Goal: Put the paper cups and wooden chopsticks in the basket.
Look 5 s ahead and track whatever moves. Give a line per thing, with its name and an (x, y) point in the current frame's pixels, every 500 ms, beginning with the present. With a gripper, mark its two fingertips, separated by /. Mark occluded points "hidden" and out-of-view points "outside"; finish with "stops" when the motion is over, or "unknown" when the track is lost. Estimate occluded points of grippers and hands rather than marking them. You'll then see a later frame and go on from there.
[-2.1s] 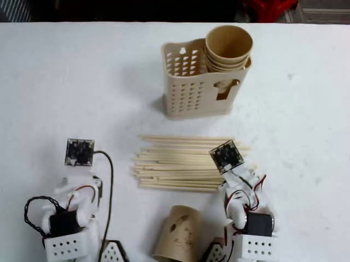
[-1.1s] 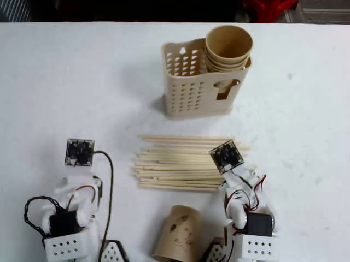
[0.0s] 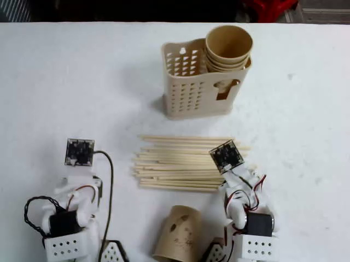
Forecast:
brown paper cup: (179, 235) (179, 235) (179, 235) (179, 235) (179, 235) (179, 235) (179, 234) (181, 228) (178, 233) (175, 237) (177, 234)
right gripper: (232, 191)/(238, 188) (232, 191)/(238, 188) (232, 191)/(238, 188) (226, 192)/(232, 188) (232, 189)/(238, 185) (192, 192)/(194, 186) (189, 205)/(191, 199) (200, 187)/(202, 182) (194, 197)/(196, 192) (189, 208)/(190, 202) (191, 190)/(193, 185)

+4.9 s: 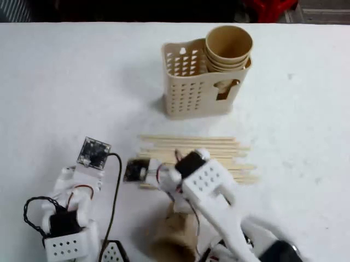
brown paper cup: (176, 236) (183, 227) (184, 227) (184, 227) (180, 237) (180, 237) (180, 237) (177, 236) (190, 160) (212, 99) (224, 63)
wooden chopstick: (192, 151) (192, 158) stops
right gripper: (184, 204)/(185, 198) (220, 138)/(224, 134) (201, 161)/(203, 154) (201, 200)/(203, 192) (192, 213)/(194, 200) (183, 223)/(185, 204) (181, 226)/(182, 213) (179, 222)/(180, 216) (207, 155)/(210, 151) (234, 99)/(238, 96) (244, 65)/(249, 64)

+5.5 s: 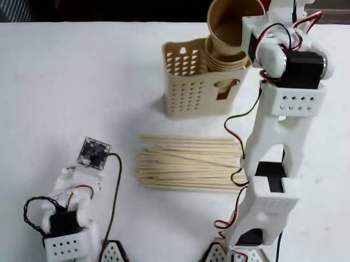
brown paper cup: (235, 26) (231, 28) (231, 27) (228, 42) (227, 48) stops
wooden chopstick: (190, 141) (190, 141) (190, 141) (190, 141) (190, 141) (190, 141) (190, 141) (190, 141) (191, 143) (192, 141) (184, 117)
right gripper: (254, 32)/(259, 32) (246, 38)/(251, 38) (246, 37)/(250, 37) (241, 48)/(247, 48) (242, 52)/(251, 52) (233, 70)/(244, 67) (206, 117)/(212, 106) (178, 163)/(180, 146) (179, 157)/(180, 147) (180, 146)/(182, 140) (172, 112)/(175, 108)

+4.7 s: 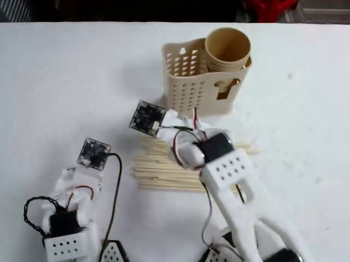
wooden chopstick: (192, 139) (178, 102) (164, 46) (172, 32) (181, 41) (195, 54) stops
wooden chopstick: (189, 157) (188, 158) (188, 158) (188, 158) (188, 158) (188, 158) (188, 158) (188, 154) (189, 144) (186, 119) (181, 79)
right gripper: (181, 140)/(183, 135) (166, 93)/(170, 90) (155, 37)/(162, 34) (162, 10)/(168, 8) (166, 44)/(175, 38) (172, 101)/(185, 88) (176, 168)/(179, 150) (172, 157)/(176, 145) (174, 144)/(177, 138) (173, 115)/(176, 111) (169, 66)/(174, 63)

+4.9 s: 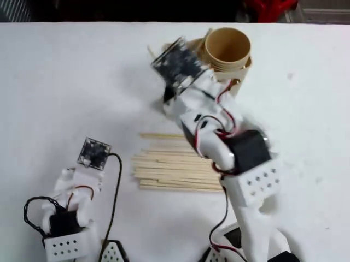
wooden chopstick: (182, 92) (178, 25) (184, 16) (184, 16) (169, 39) (173, 56) (174, 63) stops
right gripper: (170, 82)/(174, 79) (166, 1)/(173, 0) (176, 0)/(182, 0) (176, 0)/(183, 0) (174, 0)/(191, 0) (182, 44)/(198, 38) (184, 101)/(196, 91) (181, 139)/(189, 125) (177, 157)/(182, 142) (173, 175)/(175, 158) (177, 173)/(178, 164)

